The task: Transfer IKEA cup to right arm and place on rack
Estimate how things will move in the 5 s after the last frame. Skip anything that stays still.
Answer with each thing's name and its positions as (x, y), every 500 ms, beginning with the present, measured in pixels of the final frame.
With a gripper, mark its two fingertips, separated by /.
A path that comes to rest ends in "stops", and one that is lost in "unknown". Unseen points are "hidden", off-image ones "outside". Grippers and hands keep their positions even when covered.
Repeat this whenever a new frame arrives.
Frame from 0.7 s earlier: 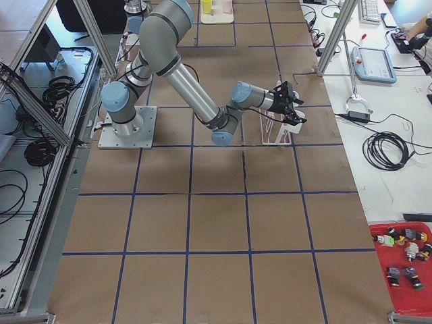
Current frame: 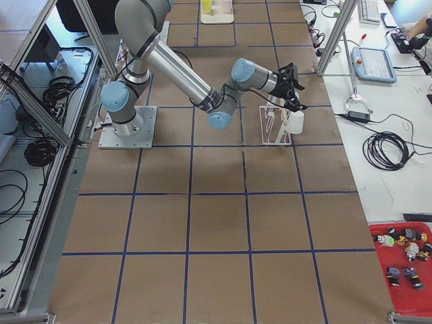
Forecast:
robot's right gripper: (303, 89)/(305, 108) (285, 73)/(286, 92) (253, 60)/(252, 77) (225, 52)/(223, 68) (223, 46)/(223, 61) (228, 39)/(229, 54) (229, 42)/(231, 56) stops

